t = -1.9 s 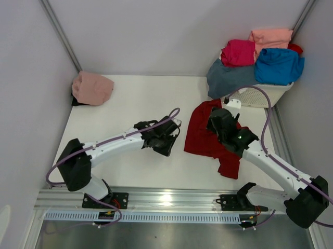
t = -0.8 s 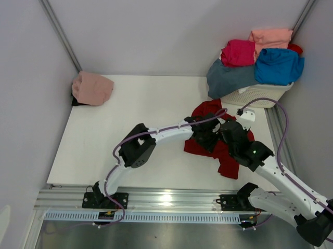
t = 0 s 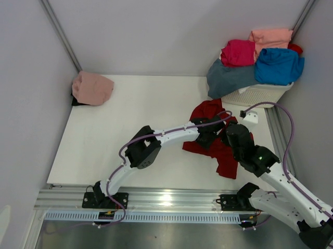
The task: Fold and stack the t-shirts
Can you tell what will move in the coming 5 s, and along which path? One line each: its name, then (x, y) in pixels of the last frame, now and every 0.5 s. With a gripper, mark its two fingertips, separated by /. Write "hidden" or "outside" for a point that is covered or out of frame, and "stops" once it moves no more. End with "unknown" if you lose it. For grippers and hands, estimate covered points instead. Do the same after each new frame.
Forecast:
dark red t-shirt: (215, 136) (212, 136) (206, 136) (190, 143) (186, 145) stops
robot's left gripper: (204, 147)/(204, 147) (197, 141)/(197, 141) (167, 117)/(167, 117) (145, 152)/(145, 152) (133, 159)/(140, 158) (138, 160)/(146, 159) (154, 143)/(163, 143) (153, 137)/(161, 137) (156, 134)/(164, 134) (160, 134)/(168, 134) (157, 136)/(164, 136)
robot's right gripper: (225, 131)/(232, 133) (222, 132)/(229, 133) (214, 135)/(220, 136) (206, 143)/(212, 144) (198, 149)/(206, 149) (201, 159)/(209, 159) (196, 165)/(203, 165) (195, 167)/(202, 166) stops

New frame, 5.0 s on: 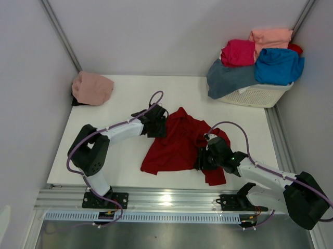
dark red t-shirt: (185, 145) (185, 145) (185, 145) (185, 145) (185, 145) (185, 145) (185, 144) (185, 141) (185, 141) (186, 141) (184, 129)
robot's left gripper: (157, 136)/(164, 136) (158, 138)/(165, 138) (162, 140)/(168, 140) (166, 143)/(170, 143) (169, 143)/(169, 143) (169, 143)/(169, 143) (167, 142)/(167, 142) (161, 125)/(161, 125) (159, 126)/(159, 126) (151, 118)/(151, 118) (107, 99)/(107, 99)
robot's right gripper: (194, 167)/(201, 166) (194, 167)/(200, 166) (193, 166)/(200, 166) (193, 166)/(200, 166) (194, 167)/(200, 166) (197, 167)/(197, 167) (199, 162)/(199, 162) (202, 143)/(202, 143) (200, 146)/(200, 146) (209, 127)/(209, 127) (268, 86)/(268, 86)

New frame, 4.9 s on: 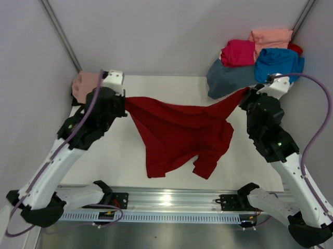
dark red t-shirt: (184, 130) (185, 125) (182, 120) (173, 121) (177, 139) (178, 139) (177, 131) (177, 134) (176, 137) (175, 140) (174, 142)
robot's left gripper: (123, 99)/(123, 99) (83, 104)/(83, 104) (83, 106)/(83, 106) (36, 108)/(36, 108) (71, 101)/(71, 101) (120, 94)/(120, 94) (125, 95)/(125, 95) (124, 95)/(124, 95) (121, 105)/(121, 105) (125, 123)/(125, 123) (119, 125)/(119, 125)
robot's right gripper: (250, 89)/(250, 89) (299, 76)/(299, 76) (303, 64)/(303, 64) outside (296, 60)/(296, 60) (238, 74)/(238, 74) (228, 80)/(228, 80) (226, 87)/(226, 87) (235, 97)/(235, 97) (232, 118)/(232, 118) (237, 124)/(237, 124)

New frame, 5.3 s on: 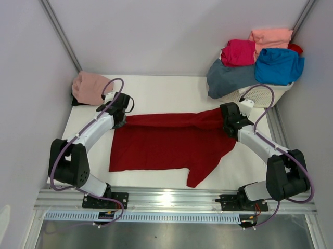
robot's left gripper: (113, 125)/(113, 125) (114, 136)/(114, 136) (115, 147)/(115, 147) (109, 149)/(123, 140) (109, 140)/(121, 131) (116, 136)/(123, 131) (117, 135)/(123, 131) (115, 135)/(122, 130) (119, 133)/(119, 132) (116, 129)/(116, 129) (109, 129)/(111, 128)
robot's right gripper: (239, 124)/(239, 124) (239, 130)/(239, 130) (238, 136)/(239, 136) (234, 130)/(245, 137) (225, 123)/(236, 128) (223, 125)/(234, 130) stops

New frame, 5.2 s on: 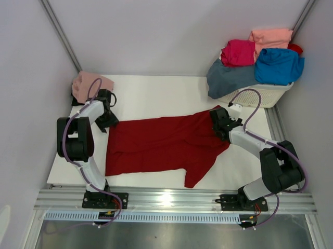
dark red t-shirt: (170, 145) (170, 145) (170, 145) (170, 145) (170, 145) (170, 145) (172, 143) (174, 131) (174, 128) (174, 126) (174, 125)
robot's left gripper: (106, 132)/(113, 128) (106, 128)/(115, 121) (109, 152)/(117, 143) (111, 163)/(118, 155) (113, 172)/(119, 165) (117, 169)/(118, 168) (119, 162)/(119, 162) (118, 142)/(118, 142) (119, 135)/(119, 135) (120, 119)/(120, 119) (118, 125)/(129, 117)
robot's right gripper: (221, 126)/(232, 131) (221, 127)/(232, 132) (210, 140)/(222, 145) (206, 154)/(218, 157) (205, 161)/(217, 164) (208, 162)/(208, 162) (210, 154)/(210, 154) (217, 133)/(217, 133) (216, 123)/(216, 123) (210, 114)/(210, 114) (203, 111)/(216, 113)

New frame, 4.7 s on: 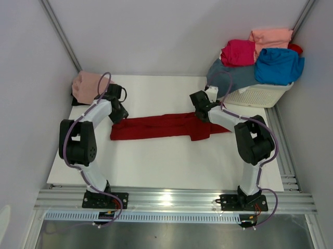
robot's left gripper: (119, 122)/(125, 119) (118, 128)/(129, 120) (124, 136)/(134, 128) (125, 138)/(135, 130) (124, 139)/(135, 132) (125, 140)/(135, 133) (124, 141)/(134, 134) (123, 141)/(133, 134) (122, 135)/(132, 129) (122, 122)/(134, 120) (123, 122)/(135, 122)
robot's right gripper: (203, 112)/(213, 114) (205, 111)/(217, 114) (206, 132)/(218, 134) (211, 130)/(213, 130) (215, 128)/(215, 128) (222, 108)/(222, 108) (226, 105)/(226, 105) (216, 104)/(228, 108) (184, 110)/(193, 111) (160, 124)/(166, 123) (155, 134)/(159, 133)

